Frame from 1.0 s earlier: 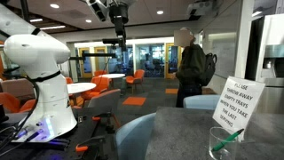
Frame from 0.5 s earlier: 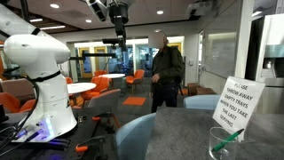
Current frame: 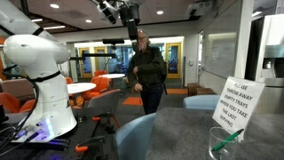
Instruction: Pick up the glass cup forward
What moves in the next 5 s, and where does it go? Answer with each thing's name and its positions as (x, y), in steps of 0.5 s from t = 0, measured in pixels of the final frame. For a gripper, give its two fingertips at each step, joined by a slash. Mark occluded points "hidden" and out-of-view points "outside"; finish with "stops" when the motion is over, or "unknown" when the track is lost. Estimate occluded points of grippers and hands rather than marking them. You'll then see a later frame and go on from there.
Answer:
clear glass cup: (223, 144) (223, 144) (223, 144) (223, 144) (223, 144) (223, 144) (222, 144) (222, 144) (217, 142) (202, 142) (189, 145)
green marker: (228, 140) (228, 140) (228, 140) (228, 140) (228, 140) (228, 140) (227, 140) (226, 139) (220, 137) (206, 137) (193, 141)
gripper: (137, 51)/(138, 52) (159, 65)/(158, 63) (181, 89)/(175, 83) (199, 112)/(190, 104) (216, 121)/(203, 112) (220, 131)/(207, 121) (219, 131)/(212, 126) (215, 130)/(215, 129) (216, 130)/(216, 129) (195, 122)/(195, 122) (179, 123)/(178, 123)

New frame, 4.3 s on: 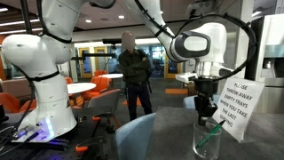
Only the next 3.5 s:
clear glass cup: (206, 140) (193, 144) (180, 147) (169, 151) (170, 156) (172, 158) stops
green marker: (210, 135) (197, 140) (185, 144) (175, 149) (178, 154) (180, 157) stops
gripper: (203, 125)/(202, 125) (185, 121)/(185, 120) (172, 130)/(172, 129) (169, 137)/(169, 137) (170, 143)/(170, 142) (171, 147)/(171, 142) (170, 141)/(169, 127) (162, 101)/(160, 94)

